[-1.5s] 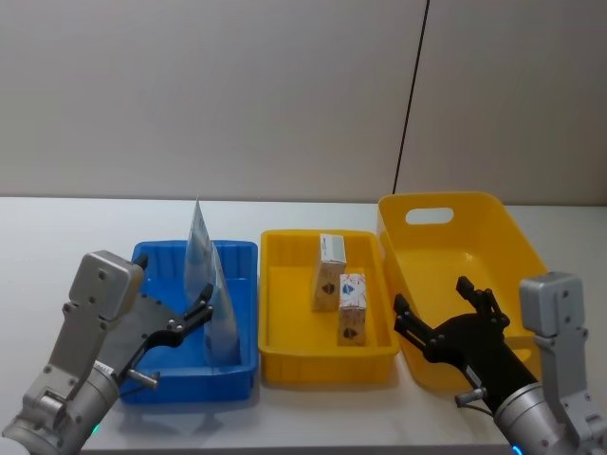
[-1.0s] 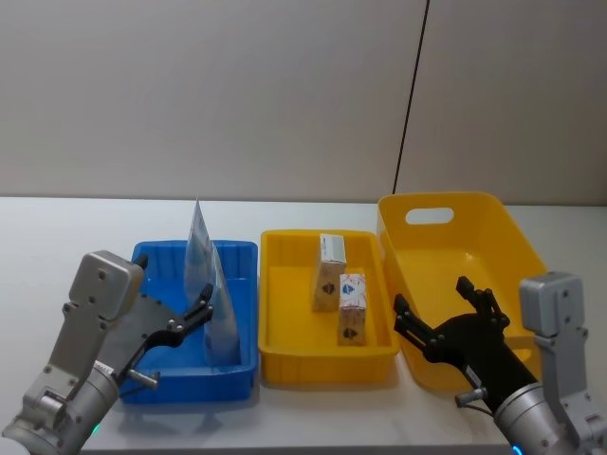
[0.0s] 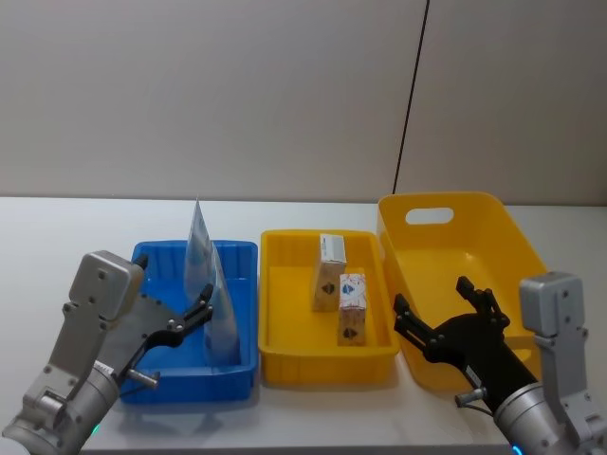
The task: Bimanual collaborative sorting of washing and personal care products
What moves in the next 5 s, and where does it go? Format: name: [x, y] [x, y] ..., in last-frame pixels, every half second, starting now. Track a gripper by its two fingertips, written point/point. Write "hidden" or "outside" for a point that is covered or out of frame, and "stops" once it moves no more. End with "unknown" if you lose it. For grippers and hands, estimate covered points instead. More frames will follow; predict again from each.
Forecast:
light blue and white cleanser tube: [220, 308] [220, 308] [220, 308] [220, 308] [220, 308] [220, 308] [220, 308] [220, 308] [219, 307] [214, 302] [214, 278]
robot's left gripper: [147, 258]/[208, 289] [147, 258]/[208, 289] [148, 259]/[209, 290] [148, 275]/[209, 303] [175, 286]/[236, 313] [197, 293]/[256, 319] [199, 295]/[255, 317] [192, 291]/[247, 307] [190, 290]/[241, 303] [202, 293]/[228, 299] [207, 287]/[225, 292]

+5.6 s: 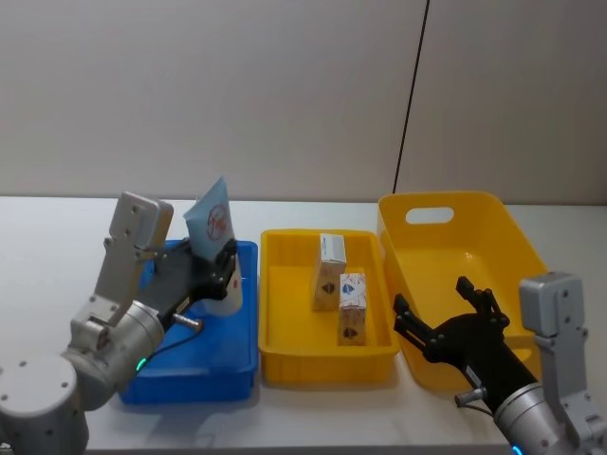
light blue and white cleanser tube: [216, 246] [252, 244] [288, 243] [309, 246] [314, 249] [315, 250] [315, 252] [316, 253] [316, 256] stops
robot's left gripper: [214, 235]/[231, 242] [255, 212]/[272, 221] [300, 229]/[316, 240] [316, 238]/[331, 249] [320, 240]/[335, 252] [321, 241]/[336, 252] [321, 241]/[336, 253] [321, 241]/[336, 253] [320, 240]/[335, 252] [320, 240]/[335, 252] [317, 235]/[347, 259]
robot's right gripper: [398, 297]/[459, 278] [398, 297]/[459, 278] [395, 297]/[456, 277] [374, 302]/[431, 278] [350, 315]/[402, 283] [324, 319]/[373, 276] [298, 327]/[344, 278] [281, 313]/[328, 267] [274, 294]/[313, 259] [272, 286]/[305, 258] [275, 284]/[307, 257]

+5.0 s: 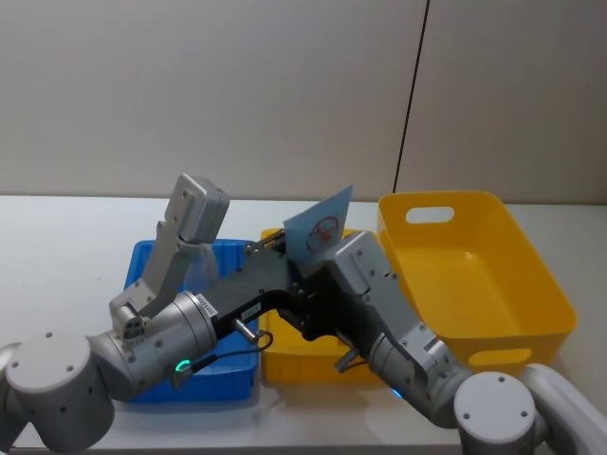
light blue and white cleanser tube: [319, 259] [351, 248] [417, 228] [505, 203] [506, 211] [507, 219] [505, 231] [493, 257] [482, 283] [478, 293] [479, 294]
robot's left gripper: [317, 235]/[347, 259] [307, 229]/[355, 267] stops
robot's right gripper: [275, 284]/[307, 257] [310, 276]/[344, 252] [377, 249]/[414, 231] [456, 218]/[498, 208] [508, 231]/[551, 225] [482, 253]/[522, 247] [466, 256]/[504, 250] [454, 258]/[506, 250] [449, 260]/[508, 250] [445, 252]/[504, 242] [430, 209]/[490, 201]

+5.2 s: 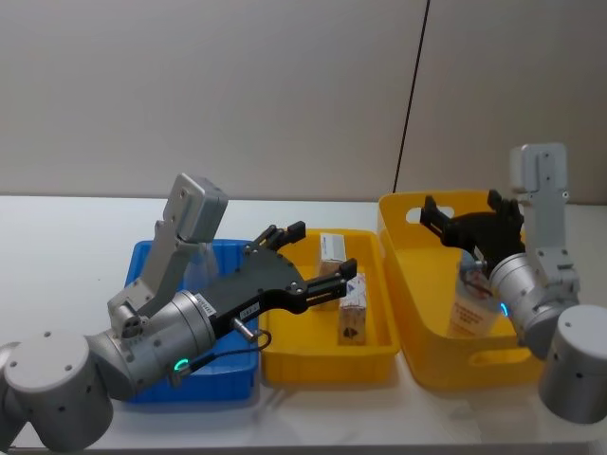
robot's left gripper: [306, 228]/[354, 266] [291, 232]/[341, 269] [236, 244]/[289, 278] [176, 254]/[235, 285] [147, 258]/[208, 288] stops
robot's right gripper: [428, 198]/[489, 190] [426, 200]/[487, 192] [416, 238]/[477, 226] [402, 281]/[463, 264] [397, 297]/[458, 278] [398, 297]/[459, 278] [398, 297]/[459, 278] [391, 299]/[451, 281] [355, 292]/[413, 273] [336, 293]/[394, 275] [328, 299]/[385, 282]

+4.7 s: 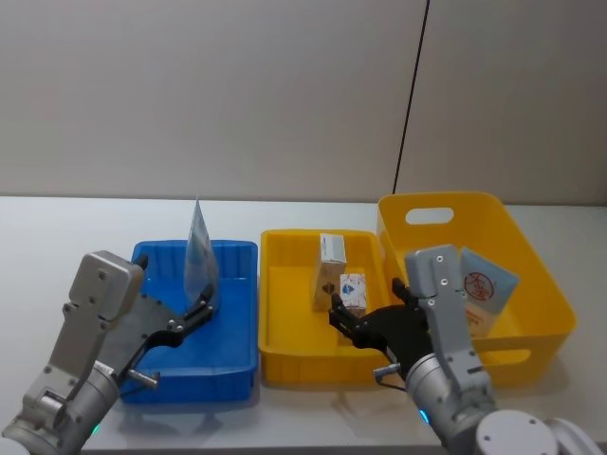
pink patterned soap box: [352, 309] [352, 309] [352, 309] [352, 309] [352, 309] [352, 309] [352, 306] [358, 282] [394, 222] [469, 179] [553, 178]
robot's right gripper: [334, 296]/[393, 279] [322, 298]/[380, 281] [324, 295]/[380, 279] [323, 295]/[379, 279] [323, 300]/[378, 285] [328, 304]/[374, 292] [340, 302]/[362, 296] [338, 278]/[361, 272] [367, 214]/[391, 212] [463, 158]/[490, 160] [562, 162]/[590, 166]

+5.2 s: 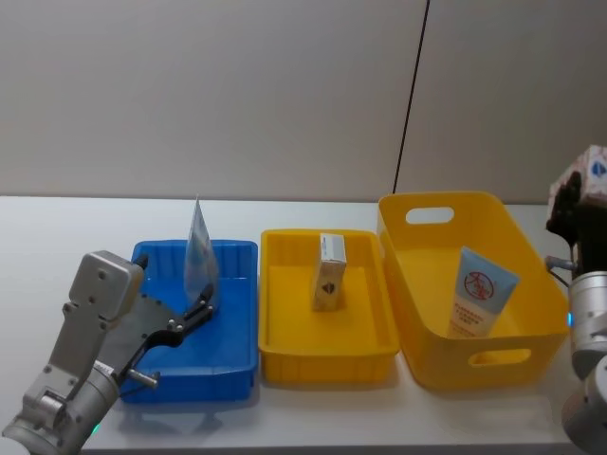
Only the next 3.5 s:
pink patterned soap box: [582, 186] [567, 212] [552, 238] [541, 268] [531, 298] [523, 322] stops
robot's right gripper: [579, 175]/outside [565, 209]/[592, 210] [541, 231]/[567, 231] [531, 238]/[564, 236] [515, 241]/[578, 238] [519, 227]/[584, 226] [538, 201]/[605, 206] [485, 227]/[550, 223]

